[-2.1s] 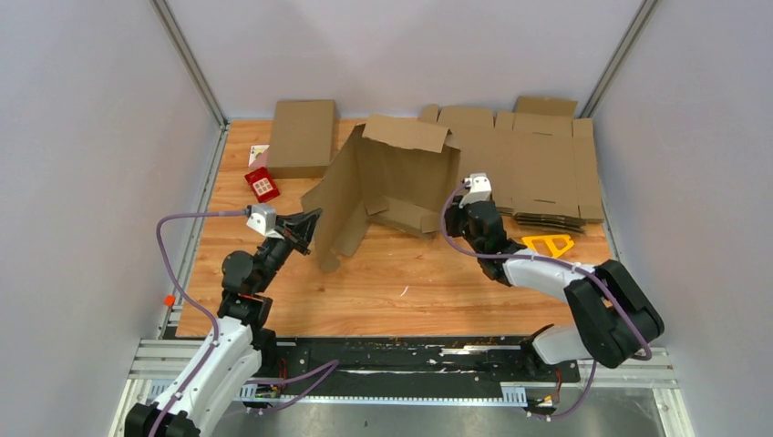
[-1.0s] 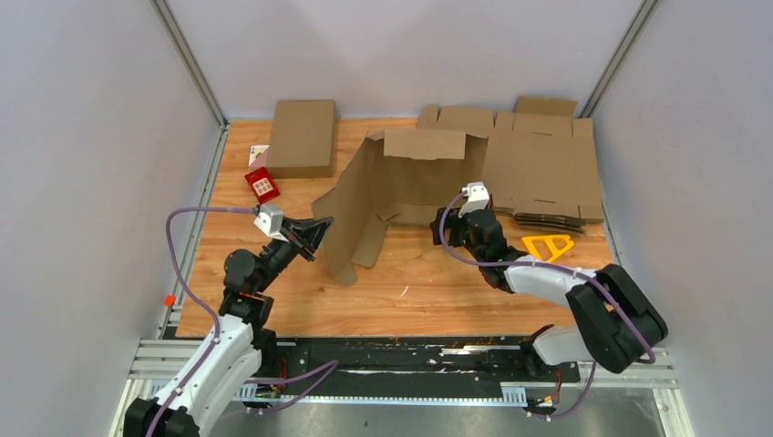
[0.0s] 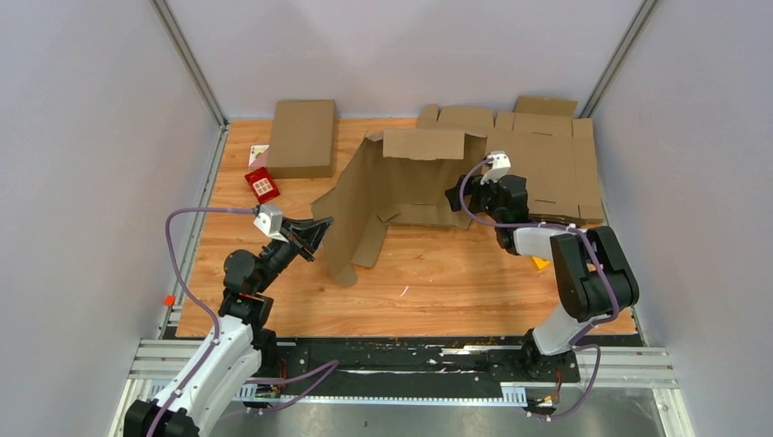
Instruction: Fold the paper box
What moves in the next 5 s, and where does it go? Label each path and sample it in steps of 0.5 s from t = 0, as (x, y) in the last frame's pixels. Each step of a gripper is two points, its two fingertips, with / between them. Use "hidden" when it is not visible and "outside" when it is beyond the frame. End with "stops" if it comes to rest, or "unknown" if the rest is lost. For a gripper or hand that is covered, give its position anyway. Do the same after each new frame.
partly folded brown cardboard box: (391, 192) (383, 199) (379, 207) (381, 214) (381, 213) (380, 212) (379, 211) (378, 211) (379, 207) (382, 202) (383, 202)
robot's left gripper: (332, 218)/(332, 218) (324, 219)/(324, 219) (315, 225)/(315, 225) (318, 232)/(318, 232) stops
robot's right gripper: (447, 191)/(472, 187) (439, 200)/(445, 199) (443, 222)/(448, 221) (442, 231)/(448, 230) (440, 233)/(449, 231) (435, 234)/(451, 230) (424, 237)/(451, 229) (419, 240)/(447, 231) (418, 240)/(446, 231) (439, 223)/(469, 219) (452, 200)/(482, 198)

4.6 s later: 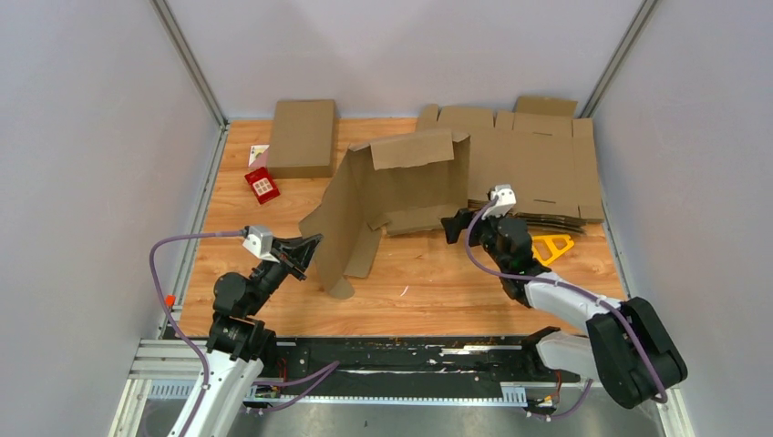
robot's right gripper: (444, 218)/(474, 214) (449, 193)/(477, 191) (434, 192)/(455, 185) (421, 206)/(443, 197) (420, 215)/(446, 204) (417, 229)/(443, 214) (416, 238)/(442, 221) (422, 230)/(450, 220) (429, 224)/(458, 225) (425, 227)/(452, 233) (404, 250)/(428, 227)

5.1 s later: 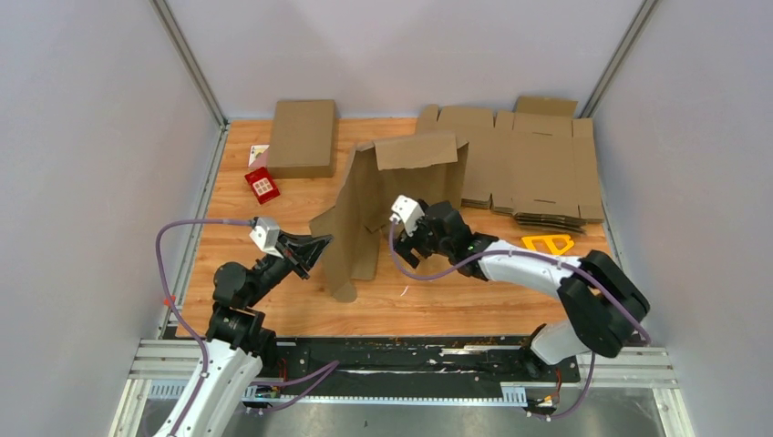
robot's right gripper: (399, 249)/(416, 224) (396, 246)/(397, 235) (392, 237)/(392, 236) (391, 235)/(391, 234) (393, 229)/(393, 228) (396, 225)/(396, 224) (391, 228)/(392, 227) (374, 228)/(374, 227) (382, 249)/(393, 226) (407, 243)/(428, 218) (474, 206)/(507, 204)

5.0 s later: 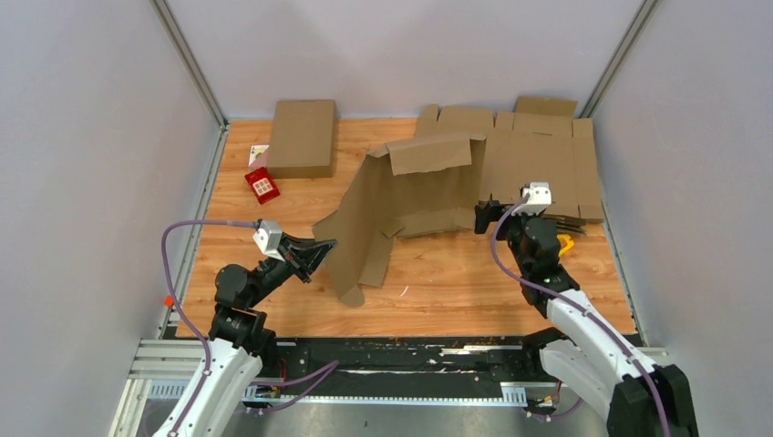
partly folded brown cardboard box: (400, 203) (399, 203) (395, 203) (388, 201) (388, 201) (384, 203) (378, 204) (375, 203) (372, 203) stops
robot's left gripper: (335, 239)/(335, 239) (335, 239)/(335, 239) (335, 239)/(335, 239) (335, 239)/(335, 239) (335, 239)/(335, 239) (336, 239)/(336, 239) (323, 231)/(344, 247) (308, 213)/(331, 230) (314, 224)/(316, 225) (312, 220)/(312, 220) (325, 217)/(325, 217)
robot's right gripper: (475, 207)/(508, 206) (472, 188)/(498, 190) (450, 190)/(464, 186) (437, 202)/(448, 198) (439, 210)/(455, 205) (445, 199)/(446, 198) (442, 207)/(443, 207) (443, 206)/(444, 206) (443, 206)/(444, 205) (439, 211)/(440, 211) (437, 213)/(439, 213)

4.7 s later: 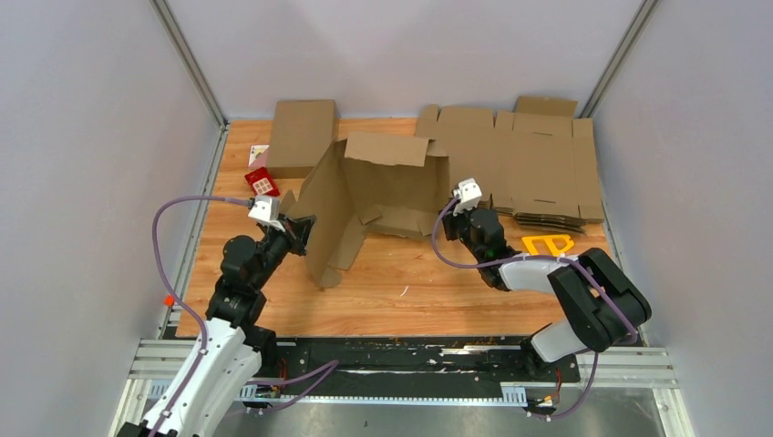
robot's left gripper: (315, 217)/(315, 217) (333, 216)/(333, 216) (343, 216)/(343, 216) (343, 218)/(343, 218) stops
robot's right gripper: (439, 211)/(440, 211) (431, 216)/(432, 215) (432, 215)/(433, 215) (430, 215)/(431, 215) (426, 217)/(427, 217) (422, 215)/(424, 215) (420, 216)/(421, 216) (418, 218)/(419, 218) (415, 222)/(419, 221) (416, 222)/(423, 220) (419, 218)/(430, 216)

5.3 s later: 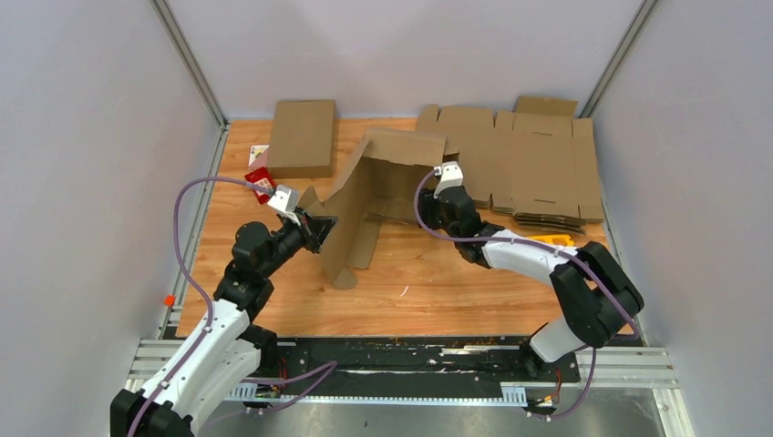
robot's right gripper: (419, 208)/(437, 205) (441, 200)/(473, 198) (416, 196)/(442, 186) (413, 206)/(436, 192) (411, 224)/(434, 207) (412, 221)/(436, 202) (415, 219)/(437, 203) (421, 203)/(443, 193) (417, 202)/(439, 196) (416, 210)/(432, 206) (417, 224)/(433, 220)

